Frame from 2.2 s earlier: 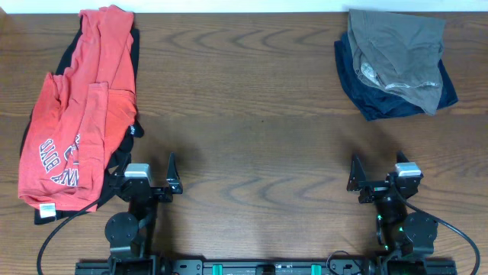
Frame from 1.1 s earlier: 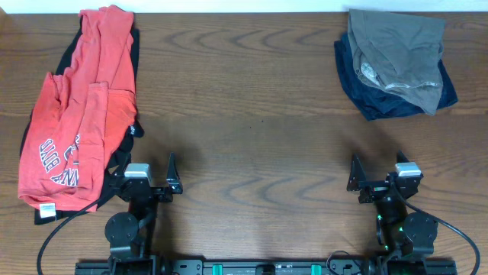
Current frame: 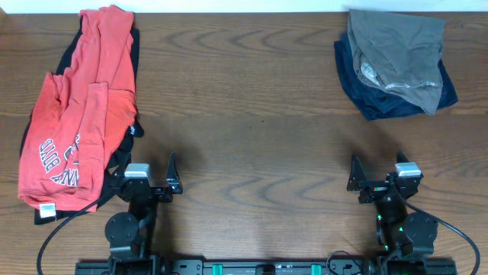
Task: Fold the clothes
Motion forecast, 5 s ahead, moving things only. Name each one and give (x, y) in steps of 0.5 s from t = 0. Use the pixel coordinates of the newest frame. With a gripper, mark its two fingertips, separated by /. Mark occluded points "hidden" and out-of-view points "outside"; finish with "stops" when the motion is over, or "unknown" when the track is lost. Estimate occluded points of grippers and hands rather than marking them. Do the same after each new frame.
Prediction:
robot's left gripper: (132, 153)/(173, 154) (132, 153)/(173, 154) (132, 153)/(173, 154) (132, 153)/(173, 154) (133, 154)/(173, 155) (130, 131)/(170, 130) (95, 158)/(129, 141) (92, 179)/(123, 162) (95, 182)/(116, 172) (96, 179)/(108, 173) (91, 175)/(107, 168)
robot's right gripper: (355, 155)/(395, 152) (355, 155)/(395, 152) (355, 155)/(395, 152) (362, 150)/(405, 149) (368, 140)/(415, 137) (348, 102)/(389, 94) (321, 104)/(351, 95) stops

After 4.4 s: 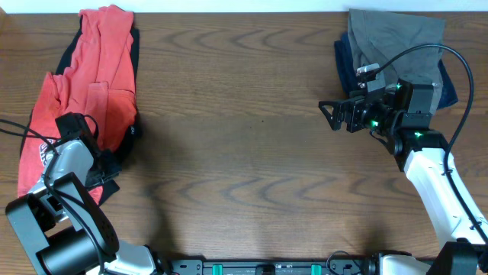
red printed T-shirt: (82, 117) (82, 117) (82, 117) (82, 116) (88, 113) (137, 99) (181, 96) (218, 109) (233, 115) stops
black garment with white logo: (82, 128) (82, 128) (82, 128) (82, 128) (83, 129) (89, 131) (99, 133) (113, 134) (119, 134) stops
robot's left gripper: (97, 180)/(108, 174) (92, 176)/(107, 168) (90, 173)/(105, 165) (91, 158)/(92, 157) (113, 148)/(114, 148) (234, 100)/(235, 100) (313, 127)/(314, 128) (333, 126)/(343, 133) (210, 89)/(247, 96) (126, 124)/(159, 117) (120, 139)/(152, 133)
robot's right gripper: (320, 103)/(348, 95) (320, 103)/(348, 94) (320, 103)/(349, 94) (320, 103)/(349, 94) (320, 102)/(349, 93) (321, 101)/(349, 92) (348, 88)/(378, 86) (363, 84)/(391, 85) (354, 86)/(382, 86) (327, 92)/(357, 87) (327, 95)/(357, 90)

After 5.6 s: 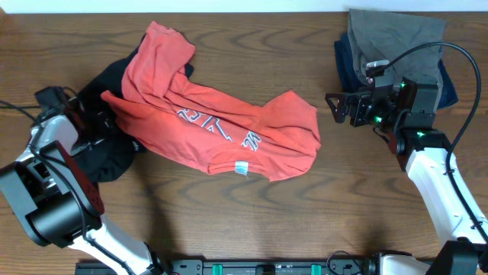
red printed T-shirt: (211, 116) (204, 116) (204, 116) (204, 116) (204, 116) (212, 112) (232, 112) (251, 125) (261, 133) (260, 136) (256, 137)
robot's left gripper: (81, 146)/(111, 130) (81, 150)/(111, 131) (75, 143)/(109, 122) (99, 134)/(133, 118) (100, 128)/(134, 113) (118, 110)/(153, 100) (140, 77)/(176, 72) (158, 71)/(192, 70) (169, 113)/(201, 115) (177, 127)/(199, 129) (181, 150)/(182, 150)
robot's right gripper: (327, 96)/(357, 90) (310, 119)/(333, 115) (299, 138)/(316, 136) (302, 120)/(317, 119) (294, 110)/(299, 109) (293, 92)/(293, 92) (319, 78)/(319, 78) (368, 114)/(368, 114) (354, 103)/(354, 103) (342, 96)/(342, 96) (341, 91)/(341, 91)

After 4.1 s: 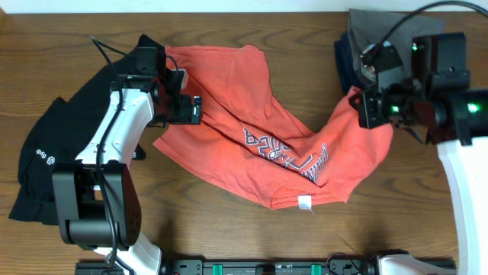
red printed T-shirt: (263, 134) (259, 136) (255, 137) (253, 135) (261, 117) (268, 99) (257, 141) (252, 167) (261, 135) (249, 124) (248, 124)
robot's left gripper: (169, 114)/(202, 116) (180, 128)/(195, 129) (178, 163)/(179, 163) (167, 182)/(168, 182) (142, 124)/(143, 124) (95, 105)/(96, 104) (31, 111)/(32, 111) (42, 64)/(44, 64) (119, 30)/(120, 30) (142, 42)/(142, 42) (138, 43)/(139, 43)
robot's right gripper: (349, 99)/(349, 99) (342, 95)/(342, 95) (341, 89)/(341, 89) (332, 84)/(332, 84) (335, 66)/(335, 66) (440, 54)/(440, 54) outside (486, 31)/(486, 31) (381, 1)/(381, 1) (328, 16)/(328, 16) (318, 6)/(346, 0)

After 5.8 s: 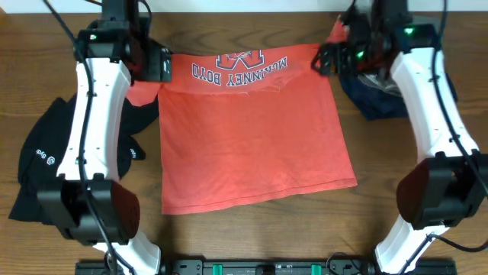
robot's left gripper: (124, 67)/(164, 71) (135, 97)/(172, 104) (135, 99)/(172, 106) (135, 99)/(172, 106) (142, 107)/(177, 110) (148, 124)/(178, 120) (151, 122)/(181, 119) (151, 118)/(181, 115) (151, 118)/(181, 115) (151, 117)/(181, 114) (142, 118)/(172, 113)
robot's right gripper: (311, 68)/(343, 67) (308, 123)/(337, 127) (325, 160)/(355, 165) (336, 170)/(337, 170) (326, 159)/(344, 163) (339, 154)/(365, 160) (341, 169)/(358, 173) (348, 167)/(348, 167) (343, 178)/(359, 180) (341, 177)/(341, 177) (314, 176)/(314, 176)

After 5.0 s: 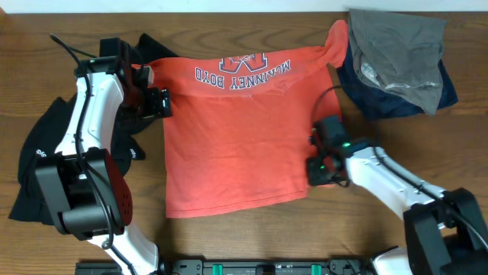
red printed T-shirt: (246, 127) (242, 126) (242, 127) (242, 127) (242, 127) (242, 127) (242, 127) (235, 125) (217, 123) (206, 124) (204, 126)
robot's left gripper: (142, 118)/(172, 113) (134, 118)/(163, 112) (181, 115)/(209, 118) (275, 134)/(301, 158) (307, 166)/(325, 195) (319, 170)/(331, 200) (323, 179)/(325, 183) (290, 153)/(291, 154) (208, 132)/(209, 132) (181, 123)/(182, 123) (177, 121)/(178, 122)
robot's right gripper: (314, 176)/(314, 176) (257, 161)/(257, 161) (322, 99)/(353, 102) (357, 91)/(388, 99) (362, 87)/(392, 96) (362, 86)/(393, 95) (362, 86)/(393, 95) (363, 86)/(392, 95) (334, 86)/(361, 90) (305, 102)/(330, 105) (310, 120)/(332, 123)

